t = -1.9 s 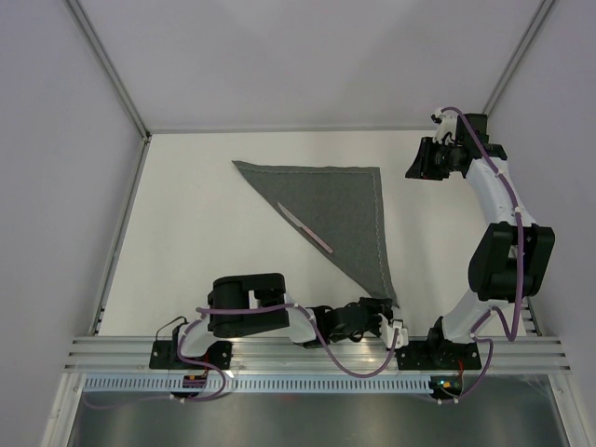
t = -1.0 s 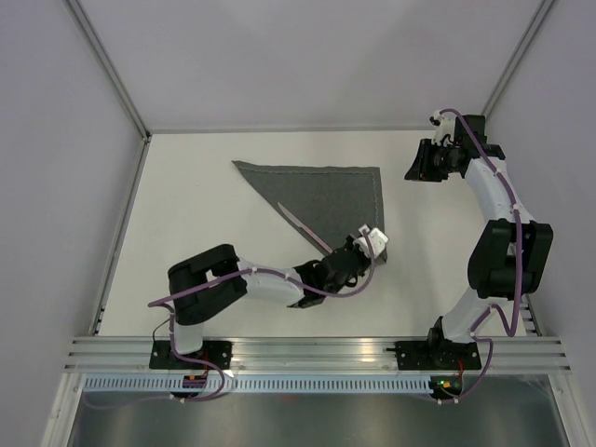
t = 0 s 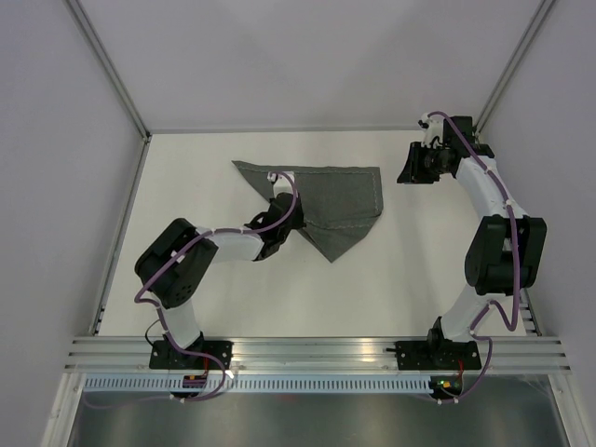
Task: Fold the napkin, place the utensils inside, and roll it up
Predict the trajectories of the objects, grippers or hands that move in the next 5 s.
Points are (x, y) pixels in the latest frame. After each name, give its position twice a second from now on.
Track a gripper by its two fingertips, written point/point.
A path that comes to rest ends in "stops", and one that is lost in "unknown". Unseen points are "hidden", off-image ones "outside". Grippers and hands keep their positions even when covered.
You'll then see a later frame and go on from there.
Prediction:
robot's left gripper: (300, 209)/(300, 209) (294, 205)/(294, 205) (289, 203)/(289, 203) (279, 202)/(289, 200) (271, 200)/(288, 196) (283, 199)/(293, 197) (292, 208)/(301, 207) (284, 207)/(294, 205) (279, 184)/(293, 181) (233, 163)/(245, 154) (236, 171)/(245, 162)
robot's right gripper: (399, 180)/(404, 180) (397, 181)/(403, 181) (396, 182)/(401, 182) (387, 185)/(392, 184) (358, 195)/(365, 192) (344, 215)/(350, 212) (343, 214)/(349, 212) (344, 212)/(349, 210) (343, 210)/(348, 208) (342, 195)/(347, 193) (343, 194)/(348, 191)

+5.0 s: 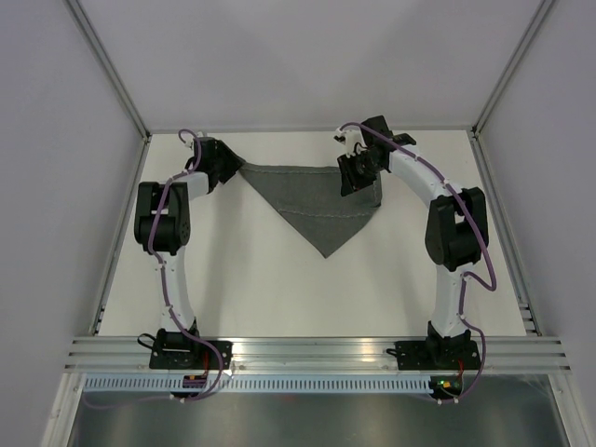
grey cloth napkin: (320, 200) (320, 200) (322, 201) (328, 204) (331, 206) stops
robot's left gripper: (236, 171)/(245, 162) (242, 167)/(243, 166) (254, 161)/(254, 161) (306, 182)/(306, 182) (313, 214)/(313, 214) (316, 226)/(316, 226) (318, 232)/(318, 232) (319, 236)/(323, 239) (323, 236)/(327, 240) (326, 237)/(331, 243) (287, 161)/(298, 163)
robot's right gripper: (343, 194)/(348, 191) (345, 193)/(349, 191) (345, 193)/(349, 192) (346, 192)/(350, 190) (347, 191)/(351, 189) (347, 192)/(351, 190) (347, 192)/(351, 190) (348, 192)/(352, 190) (348, 192)/(352, 190) (348, 192)/(352, 190) (364, 217)/(368, 215)

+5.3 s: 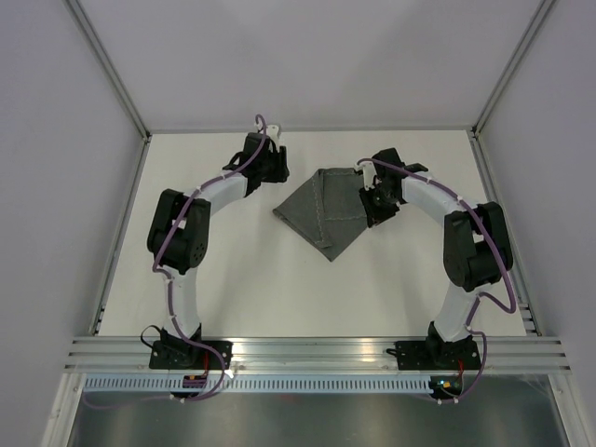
grey cloth napkin: (332, 209) (331, 207) (326, 204) stops
robot's left gripper: (278, 172)/(289, 173) (276, 195)/(284, 195) (277, 209)/(284, 209) (280, 228)/(286, 228) (268, 225)/(279, 224) (258, 184)/(274, 182) (243, 180)/(260, 177) (239, 184)/(256, 181) (238, 185)/(255, 182) (241, 186)/(258, 184) (246, 189)/(262, 187)
robot's right gripper: (370, 225)/(375, 223) (372, 228)/(377, 226) (367, 207)/(371, 206) (362, 196)/(365, 194) (380, 194)/(385, 193) (360, 191)/(368, 180) (334, 234)/(340, 216) (322, 243)/(326, 223) stops

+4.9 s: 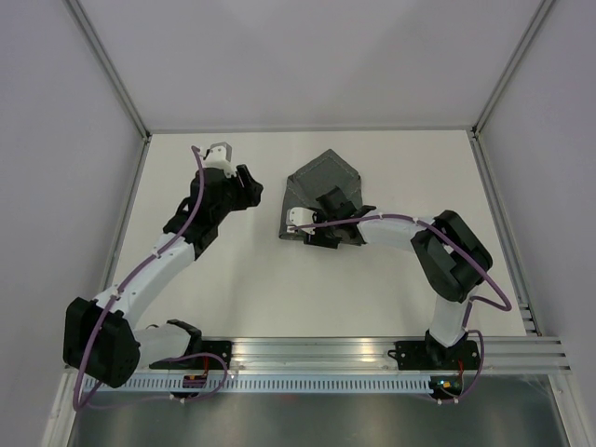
grey cloth napkin: (322, 202) (322, 201) (323, 201) (325, 203) (328, 208) (333, 218) (336, 223) stops
robot's left gripper: (245, 188)/(261, 186) (250, 190)/(266, 188) (253, 197)/(268, 196) (266, 218)/(280, 219) (285, 235)/(299, 242) (311, 240)/(323, 256) (327, 245)/(335, 264) (327, 251)/(333, 270) (335, 260)/(335, 263) stops
robot's right gripper: (322, 241)/(323, 224) (322, 238)/(322, 227) (324, 236)/(324, 232) (327, 238)/(327, 235) (331, 244)/(330, 242) (335, 255)/(335, 254) (337, 261)/(337, 259) (339, 263)/(339, 261) (339, 263)/(339, 261) (340, 262)/(340, 261) (345, 263)/(345, 255)

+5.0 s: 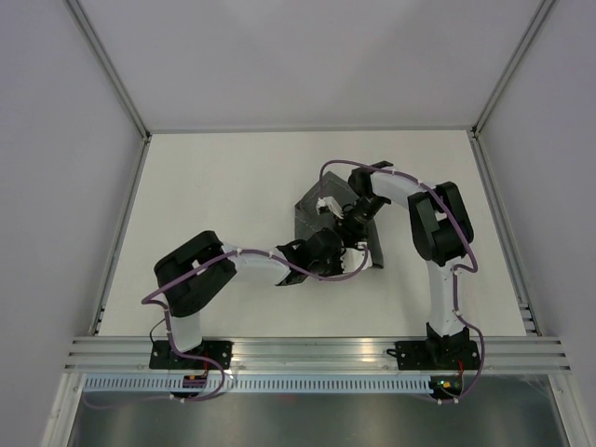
robot's left gripper: (338, 263)/(338, 263) (337, 264)/(337, 264) (336, 262)/(336, 262) (336, 263)/(336, 263) (337, 267)/(337, 267) (336, 266)/(337, 267) (331, 260)/(334, 264) (315, 241)/(322, 246) (305, 225)/(315, 234) (327, 253)/(334, 268) (336, 259)/(340, 277)
robot's right gripper: (346, 260)/(347, 253) (361, 243)/(363, 233) (368, 255)/(371, 239) (347, 270)/(347, 249) (340, 270)/(339, 252) (339, 266)/(339, 261) (340, 265)/(339, 261) (340, 264)/(340, 260) (341, 263)/(340, 260) (344, 268)/(344, 266) (346, 269)/(346, 268)

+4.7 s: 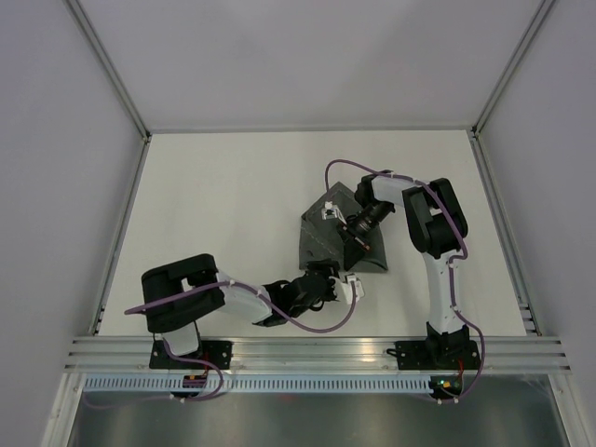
robot's left gripper: (331, 259)/(337, 277) (337, 259)/(340, 275) (341, 264)/(342, 268) (347, 268)/(347, 268) (350, 272)/(350, 272) (350, 272)/(350, 272) (349, 270)/(349, 270) (350, 275)/(350, 275) (348, 277)/(348, 277) (344, 270)/(347, 272) (329, 242)/(334, 245)
robot's right gripper: (345, 269)/(345, 267) (347, 269)/(346, 268) (349, 270)/(349, 269) (353, 268)/(353, 267) (357, 240)/(360, 232) (387, 215)/(393, 206) (371, 266)/(375, 246) (360, 278)/(361, 257) (359, 278)/(359, 266) (357, 273)/(357, 267) (357, 270)/(357, 265)

